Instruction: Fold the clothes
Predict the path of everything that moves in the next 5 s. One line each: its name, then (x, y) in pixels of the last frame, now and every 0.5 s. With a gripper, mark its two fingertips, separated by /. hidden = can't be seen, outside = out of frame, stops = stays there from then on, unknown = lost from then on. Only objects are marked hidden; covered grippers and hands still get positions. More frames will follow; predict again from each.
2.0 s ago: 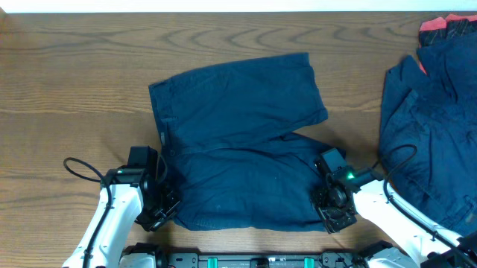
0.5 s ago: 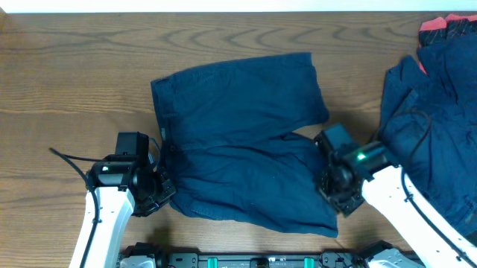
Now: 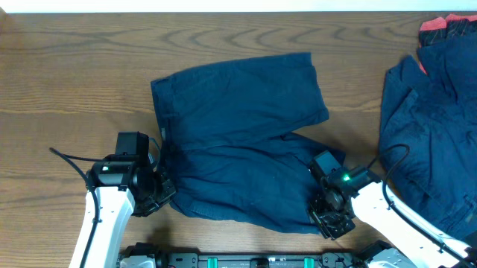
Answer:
navy blue shorts: (244, 144) (244, 144) (244, 144) (242, 136) (241, 133) (240, 125) (241, 117) (240, 108) (237, 104) (237, 104) (240, 116)
robot's left gripper: (169, 197)/(170, 197) (169, 197)/(170, 197) (169, 197)/(170, 197) (172, 203)/(173, 202) (177, 206)/(178, 205) (174, 194)/(175, 193) (158, 134)/(159, 133) (153, 95)/(153, 95) (143, 99)/(164, 83) (134, 103)/(163, 85) (157, 124)/(171, 116)
robot's right gripper: (313, 222)/(320, 233) (311, 221)/(318, 234) (314, 227)/(314, 227) (336, 196)/(336, 196) (342, 185)/(342, 185) (348, 162)/(348, 162) (328, 97)/(328, 97) (306, 67)/(306, 67) (284, 65)/(307, 73) (310, 67)/(344, 79) (299, 99)/(309, 102)

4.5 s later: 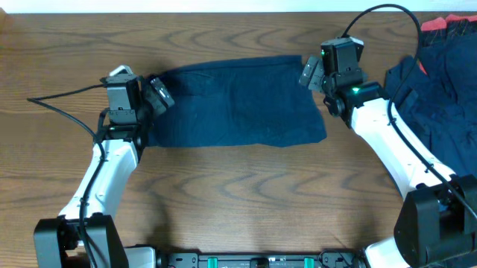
navy blue shorts: (237, 104) (240, 116) (244, 129) (246, 134) (249, 138) (249, 138) (255, 139) (241, 144) (224, 147) (223, 145) (230, 138)
robot's left gripper: (134, 103)/(163, 85) (157, 124)/(171, 116) (158, 156)/(172, 148) (159, 174)/(178, 166) (142, 161)/(175, 147) (157, 163)/(180, 153) (178, 159)/(179, 158) (171, 155)/(172, 155) (172, 137)/(173, 137) (179, 137)/(179, 136) (177, 130)/(178, 130)
robot's right gripper: (310, 67)/(344, 79) (299, 99)/(309, 102) (310, 125)/(314, 126) (325, 132)/(328, 133) (311, 106)/(324, 107) (292, 117)/(305, 116) (285, 122)/(297, 121) (255, 145)/(255, 145) (207, 165)/(207, 165) (236, 149)/(236, 149) (278, 137)/(278, 137)

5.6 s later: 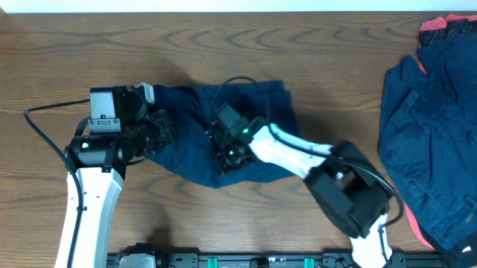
navy blue shorts: (222, 132) (211, 128) (217, 129) (225, 125) (237, 122) (249, 120) (252, 119) (252, 118) (251, 124) (251, 135) (250, 147)
robot's left gripper: (176, 125)/(176, 125) (173, 120)/(174, 120) (175, 120)/(176, 120) (176, 109)/(176, 109) (208, 100)/(209, 99) (241, 99)/(242, 99) (233, 106)/(255, 98) (209, 80)/(232, 75) (209, 108)/(221, 103) (218, 145)/(229, 142) (214, 179)/(223, 176)
robot's right gripper: (218, 168)/(218, 168) (191, 163)/(191, 163) (219, 139)/(221, 138) (276, 144)/(276, 144) (271, 150)/(271, 150) (270, 151)/(270, 151) (274, 150)/(274, 150) (295, 107)/(300, 107) (276, 116)/(277, 116) (288, 148)/(288, 148) (299, 145)/(299, 145)

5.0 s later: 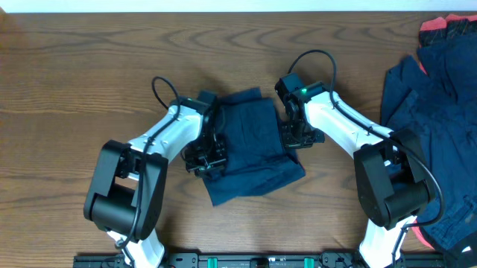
navy blue shorts: (250, 147) (246, 148) (245, 149) (246, 158) (247, 160) (249, 151) (250, 150) (250, 150) (242, 146) (207, 129) (151, 103)
robot's left gripper: (214, 179)/(223, 176) (188, 145)/(223, 140) (175, 106)/(201, 102) (189, 147)/(200, 145) (194, 180)/(200, 178) (193, 178)/(205, 175) (188, 139)/(219, 135) (197, 140)/(226, 137) (224, 143)/(248, 145) (213, 135)/(213, 135) (101, 97)/(102, 97)
robot's right gripper: (299, 145)/(299, 145) (299, 130)/(307, 130) (271, 146)/(274, 146) (269, 170)/(269, 170) (265, 134)/(267, 133) (269, 129)/(272, 128) (269, 129)/(271, 128) (269, 127)/(272, 127) (271, 111)/(275, 110) (296, 107)/(300, 106) (322, 108)/(325, 107)

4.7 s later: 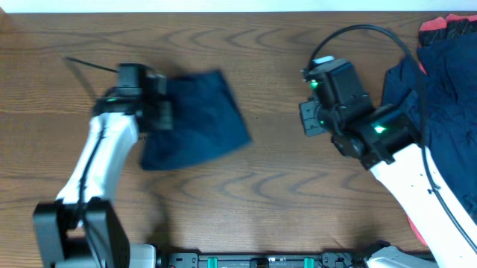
navy blue shorts: (192, 122) (124, 90) (97, 84) (87, 88) (81, 92) (75, 100) (70, 110) stops
robot's left gripper: (162, 118)/(163, 118) (85, 91)/(85, 91) (68, 91)/(69, 90) (45, 87)/(83, 77) (118, 54)/(152, 51) (123, 101)/(153, 91) (110, 128)/(139, 115) (152, 126)/(185, 122) (170, 168)/(205, 171) (146, 149)/(187, 151) (120, 164)/(167, 167)
robot's right gripper: (313, 104)/(317, 103) (323, 111)/(326, 110) (323, 112)/(325, 111) (322, 112)/(326, 111) (321, 115)/(325, 114) (323, 119)/(326, 119) (318, 118)/(330, 117) (291, 108)/(331, 103) (305, 82)/(343, 85) (363, 87)/(405, 99) (385, 146)/(431, 160)

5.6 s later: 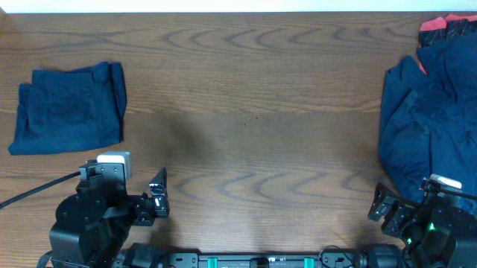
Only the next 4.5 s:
robot's left gripper: (118, 167)/(166, 169) (119, 167)/(166, 169) (119, 167)/(166, 169) (119, 167)/(166, 169) (119, 167)/(166, 169) (119, 167)/(166, 169) (124, 178)/(167, 180) (120, 155)/(161, 151) (122, 153)/(162, 149) (124, 153)/(164, 150)
robot's right gripper: (380, 183)/(425, 198) (377, 166)/(422, 177) (360, 145)/(403, 145) (346, 150)/(387, 147) stops

